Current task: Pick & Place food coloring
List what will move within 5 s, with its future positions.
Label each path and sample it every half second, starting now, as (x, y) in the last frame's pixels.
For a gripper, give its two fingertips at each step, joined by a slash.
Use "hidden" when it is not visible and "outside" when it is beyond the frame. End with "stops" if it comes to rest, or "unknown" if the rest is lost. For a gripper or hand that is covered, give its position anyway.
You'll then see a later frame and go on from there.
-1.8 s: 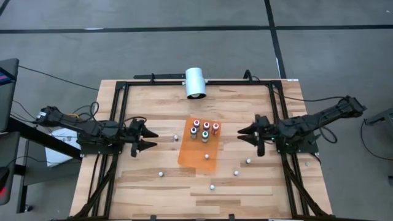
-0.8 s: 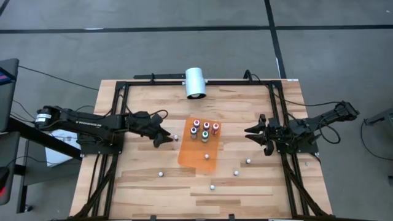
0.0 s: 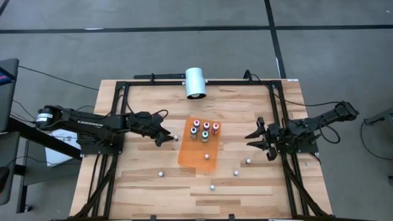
robot's right gripper: (246, 143)/(245, 139) (253, 143)/(251, 138) stops

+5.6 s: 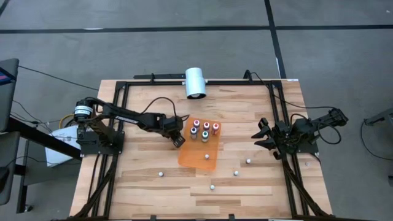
robot's left gripper: (179, 134)/(181, 136) (179, 133)/(181, 136) (194, 142)/(195, 145) (194, 146)/(195, 149) (193, 146)/(194, 149) (192, 146)/(194, 149) (193, 147)/(195, 150) (193, 146)/(195, 151) (189, 145)/(192, 150) (166, 158)/(169, 162) (160, 166)/(165, 168)

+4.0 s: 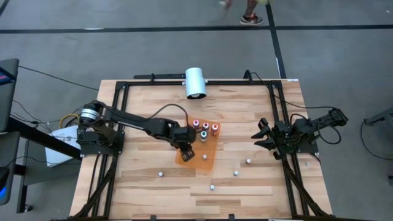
robot's left gripper: (189, 145)/(192, 150) (166, 158)/(169, 162) (160, 166)/(165, 168) (158, 165)/(167, 168) (158, 171)/(166, 174) (156, 173)/(165, 176) (157, 171)/(165, 174) (157, 171)/(163, 174) (159, 172)/(162, 173) (162, 171)/(164, 172) (180, 162)/(182, 164)

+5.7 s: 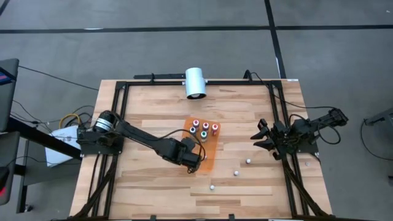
robot's left gripper: (186, 154)/(188, 156) (186, 155)/(188, 157) (186, 155)/(188, 157) (186, 156)/(188, 158) (186, 156)/(188, 158) (186, 156)/(188, 158) (185, 156)/(188, 159) (183, 155)/(188, 159) (182, 143)/(187, 148) (175, 144)/(181, 148) (171, 144)/(175, 148)

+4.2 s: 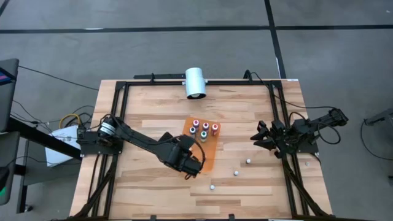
robot's left gripper: (180, 143)/(185, 148) (173, 143)/(179, 147) (168, 144)/(172, 148) (160, 132)/(163, 137) (160, 129)/(163, 133) (160, 127)/(162, 132) (156, 124)/(157, 129) stops
robot's right gripper: (253, 143)/(251, 139) (253, 142)/(250, 138) (253, 138)/(251, 134) (254, 138)/(253, 133) (251, 141)/(250, 137) (250, 146)/(249, 141) (255, 159)/(254, 155) (253, 163)/(253, 158) (251, 165)/(252, 158) (249, 164)/(249, 156) (247, 165)/(248, 158)

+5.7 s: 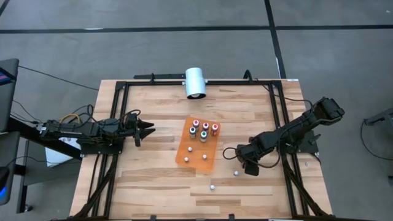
small white-capped food coloring bottle: hidden hidden (231, 157) (217, 145) hidden hidden hidden hidden hidden hidden hidden
robot's right gripper: (248, 164)/(249, 159) (247, 163)/(248, 160) (231, 157)/(231, 154) (214, 147)/(214, 144) (208, 146)/(208, 144) (209, 152)/(208, 149) (208, 152)/(208, 149) (209, 154)/(209, 150) stops

